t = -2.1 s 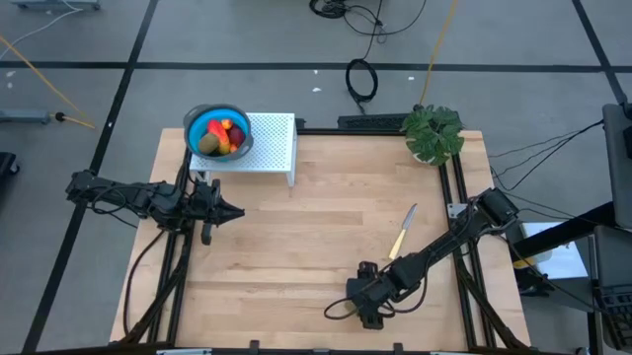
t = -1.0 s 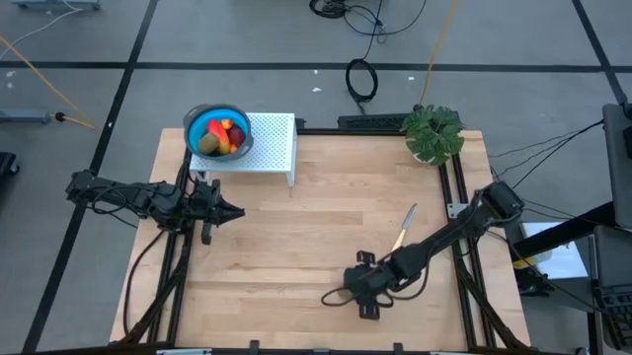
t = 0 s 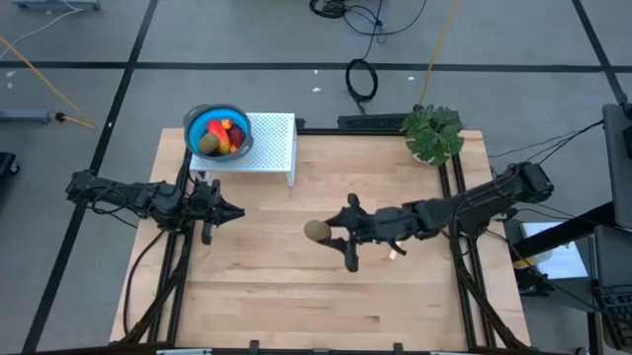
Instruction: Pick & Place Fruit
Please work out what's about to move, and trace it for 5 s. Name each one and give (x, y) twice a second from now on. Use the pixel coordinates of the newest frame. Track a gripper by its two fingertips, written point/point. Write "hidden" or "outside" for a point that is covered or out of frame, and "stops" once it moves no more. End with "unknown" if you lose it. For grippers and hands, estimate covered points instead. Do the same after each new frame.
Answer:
brown kiwi: (317, 231) (314, 202) (311, 173) (311, 166) (312, 172) (315, 184) (318, 195) (319, 198) stops
robot's left gripper: (246, 213)/(245, 214) (246, 212)/(246, 213) (246, 207)/(246, 208) (246, 207)/(246, 208) (246, 207)/(246, 208) (256, 204)/(256, 206) (275, 207)/(275, 209) (293, 209)/(293, 210) (300, 208)/(300, 209) (298, 195)/(301, 206) (298, 187)/(303, 202)
robot's right gripper: (318, 240)/(319, 226) (309, 202)/(313, 189) (309, 166)/(313, 163) (310, 159)/(311, 162) (309, 172)/(311, 168) (316, 191)/(319, 177) (318, 203)/(318, 188) (322, 199)/(322, 185) stops

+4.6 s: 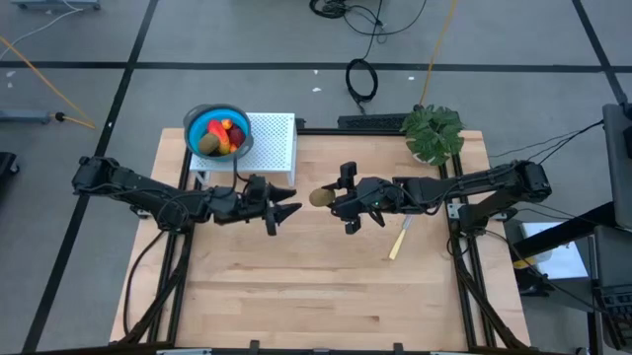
brown kiwi: (322, 197) (322, 200) (322, 202) (322, 206) (321, 207) (310, 190) (286, 169) (253, 149) (231, 134) (224, 126) (222, 121)
robot's left gripper: (298, 193)/(302, 205) (301, 187)/(306, 202) (320, 193)/(326, 209) (322, 197)/(326, 209) (321, 201)/(325, 211) (314, 187)/(318, 198) (285, 162)/(293, 173) (244, 138)/(256, 147) (227, 128)/(239, 135) (220, 120)/(233, 125) (217, 115)/(230, 120)
robot's right gripper: (324, 202)/(323, 188) (323, 202)/(322, 188) (324, 207)/(323, 192) (324, 212)/(323, 198) (332, 218)/(331, 200) (353, 222)/(353, 206) (357, 220)/(356, 219) (352, 214)/(352, 214) (363, 210)/(363, 210) (382, 208)/(382, 208) (401, 207)/(401, 207)

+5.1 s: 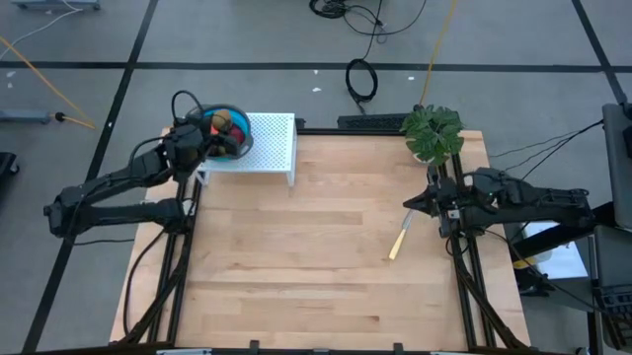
robot's left gripper: (217, 115)/(230, 119) (209, 112)/(222, 115) (211, 115)/(224, 119) (209, 116)/(222, 119) (204, 116)/(224, 121) (217, 113)/(232, 117) (235, 134)/(238, 139) (242, 152)/(242, 153) (251, 177)/(251, 177) (237, 181)/(237, 181) (232, 186)/(232, 187)
robot's right gripper: (403, 205)/(403, 205) (404, 205)/(404, 205) (404, 205)/(404, 205) (404, 205)/(404, 205) (405, 204)/(405, 204) (404, 202)/(404, 202) (390, 208)/(390, 208) (386, 205)/(386, 205) (388, 212)/(388, 212) (399, 226)/(399, 226) (404, 242)/(404, 242)

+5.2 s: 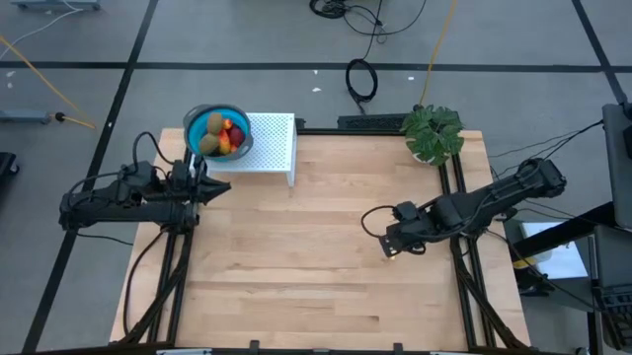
knife with cream handle: (403, 232) (403, 232) (403, 232) (403, 232) (403, 232) (403, 232) (401, 231) (386, 227) (374, 224) stops
robot's right gripper: (403, 242)/(403, 242) (403, 242)/(404, 242) (402, 241)/(415, 242) (395, 242)/(409, 245) (390, 245)/(401, 248) (393, 247)/(400, 250) (396, 248)/(400, 249) (387, 245)/(390, 245) (384, 237)/(384, 237) (380, 236)/(381, 236) (376, 234)/(384, 235)

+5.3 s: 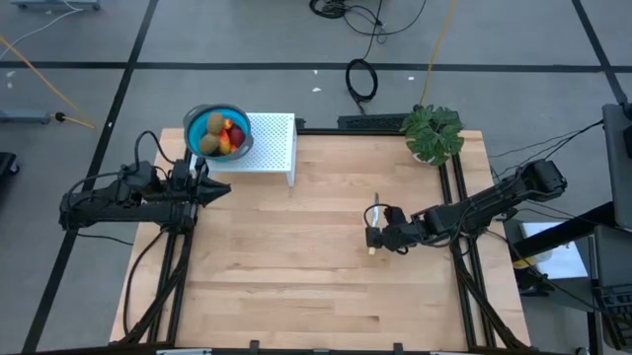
knife with cream handle: (374, 224) (374, 224) (374, 224) (374, 224) (374, 224) (374, 224) (373, 224) (369, 224) (368, 213) (352, 198) (326, 182)
robot's left gripper: (232, 188)/(232, 189) (233, 190)/(233, 191) (233, 190)/(233, 191) (233, 190)/(233, 191) (234, 192)/(234, 193) (234, 192)/(234, 193) (234, 192)/(234, 193) (234, 192)/(234, 193) (234, 192)/(234, 193) (236, 189)/(236, 190) (263, 185)/(262, 191)
robot's right gripper: (367, 240)/(378, 241) (366, 243)/(376, 244) (363, 234)/(372, 234) (362, 242)/(373, 240) (368, 246)/(379, 245) (367, 245)/(378, 243) (367, 244)/(376, 242) (371, 246)/(376, 246) (368, 238)/(372, 238) (345, 216)/(349, 216) (329, 206)/(332, 204)

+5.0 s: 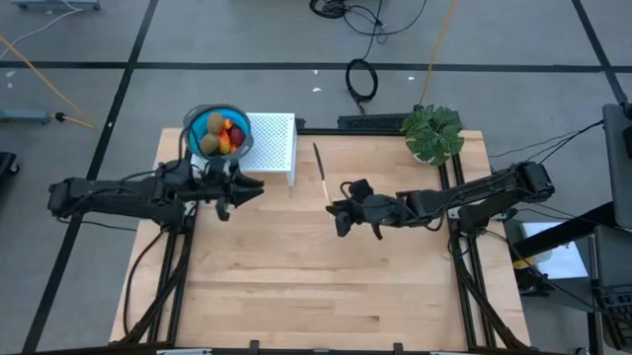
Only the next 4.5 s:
robot's left gripper: (264, 184)/(263, 190) (288, 186)/(284, 199) (312, 187)/(310, 201) (313, 185)/(311, 198) (324, 186)/(323, 200) (324, 184)/(324, 197) (324, 184)/(324, 191) (325, 185)/(325, 192) stops

